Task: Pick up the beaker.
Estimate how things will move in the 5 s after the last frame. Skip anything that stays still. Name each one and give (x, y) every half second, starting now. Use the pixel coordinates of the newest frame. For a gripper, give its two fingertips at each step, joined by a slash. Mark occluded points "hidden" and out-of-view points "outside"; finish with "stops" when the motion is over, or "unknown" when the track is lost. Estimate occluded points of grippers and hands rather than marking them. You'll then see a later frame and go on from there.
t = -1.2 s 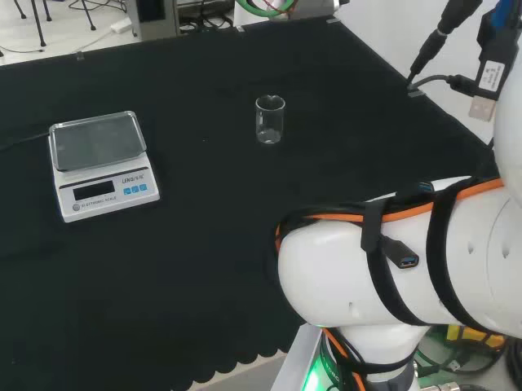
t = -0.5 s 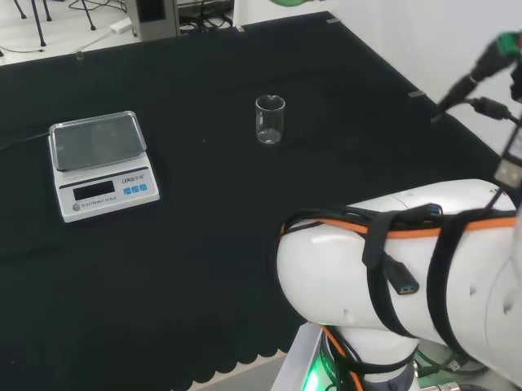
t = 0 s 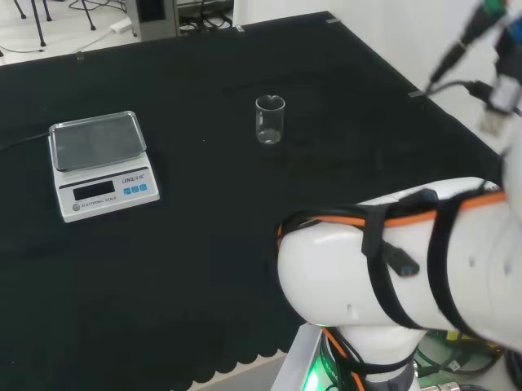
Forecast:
robot gripper: outside (237, 54)/(268, 51) (241, 59)/(272, 56) (254, 65)/(285, 62) (267, 76)/(296, 74) (272, 91)/(299, 89) (274, 94)/(300, 93) (278, 89)/(304, 88) (279, 99)/(304, 98) (275, 109)/(300, 107) (268, 116)/(292, 113)

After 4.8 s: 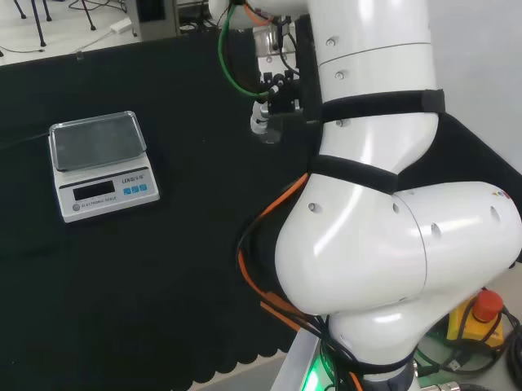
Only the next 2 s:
clear glass beaker: (270, 120) (270, 119) (269, 119) (266, 107) (263, 90)
robot gripper: (270, 112)/(294, 109) (262, 121)/(286, 119) (257, 123)/(280, 121) (255, 110)/(277, 108) (253, 92)/(275, 90)

